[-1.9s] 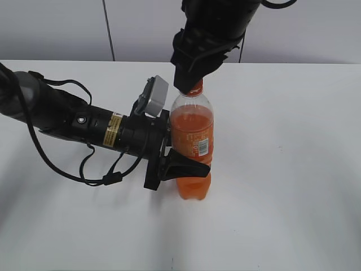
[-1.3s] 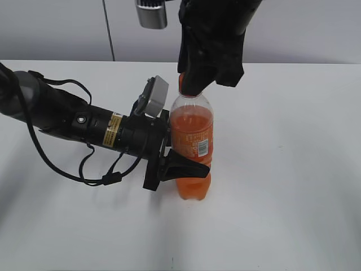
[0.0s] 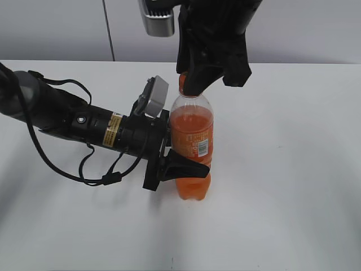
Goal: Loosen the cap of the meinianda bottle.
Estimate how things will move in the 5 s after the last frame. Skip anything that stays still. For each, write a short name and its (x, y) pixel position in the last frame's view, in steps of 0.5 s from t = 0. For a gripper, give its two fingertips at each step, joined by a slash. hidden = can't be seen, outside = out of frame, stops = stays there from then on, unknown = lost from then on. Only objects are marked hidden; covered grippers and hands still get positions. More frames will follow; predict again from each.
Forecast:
robot's right gripper: (190, 91)/(184, 75) (191, 93)/(184, 74) (190, 94)/(183, 71) (185, 95)/(181, 72) (177, 81)/(177, 57) (163, 62)/(188, 57) (163, 56)/(193, 62) (172, 54)/(202, 60) (177, 58)/(207, 62) (179, 76)/(208, 80) (174, 80)/(203, 85)

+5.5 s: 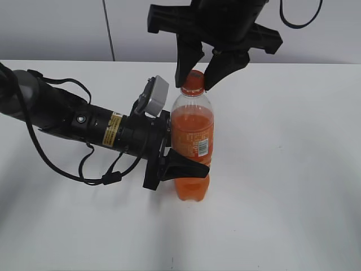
robot's right gripper: (179, 84)/(200, 87) (181, 87)/(198, 83) (186, 92)/(192, 80) (192, 94)/(187, 78) (192, 94)/(184, 78) (192, 94)/(183, 78) (191, 94)/(184, 78) (192, 94)/(185, 77) (192, 94)/(186, 77) (192, 94)/(186, 76) (190, 93)/(184, 74)

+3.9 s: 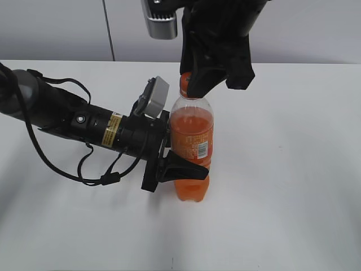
robot's right gripper: (192, 94)/(185, 77) (192, 94)/(186, 77) (190, 94)/(184, 74) (187, 81)/(183, 61) (171, 39)/(177, 21) (162, 29)/(184, 27) (161, 29)/(191, 36) (172, 51)/(206, 56) (178, 73)/(212, 76) (176, 79)/(209, 82) (176, 83)/(204, 85)

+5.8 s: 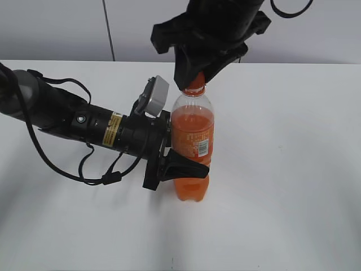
orange bottle cap: (193, 81) (191, 82) (189, 82) (189, 82) (187, 76) (231, 71) (279, 66) (307, 77) (311, 109) (314, 142) (315, 155)
robot's right gripper: (182, 86)/(198, 81) (181, 92)/(188, 79) (185, 94)/(183, 79) (187, 94)/(182, 78) (186, 89)/(181, 72) (192, 74)/(193, 59) (254, 50)/(266, 42) (299, 96)/(313, 93) (312, 136)/(326, 136) (309, 153)/(322, 154) (305, 160)/(319, 162)

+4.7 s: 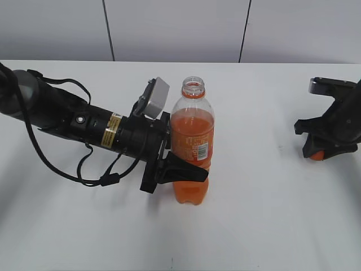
orange bottle cap: (316, 154) (314, 156) (311, 159) stops
robot's left gripper: (208, 157)/(207, 176) (208, 157)/(207, 176) (208, 157)/(207, 176) (208, 157)/(207, 176) (210, 156)/(207, 180) (212, 126)/(210, 155) (212, 60)/(214, 91) outside (30, 8)/(68, 13) (4, 94)/(42, 94) outside
robot's right gripper: (307, 156)/(320, 157) (305, 160)/(319, 161) (302, 160)/(322, 162) (302, 143)/(322, 146) (305, 118)/(326, 121) (310, 105)/(332, 108) (326, 63)/(349, 67) (337, 46)/(360, 50) (339, 50)/outside (354, 48)/outside outside

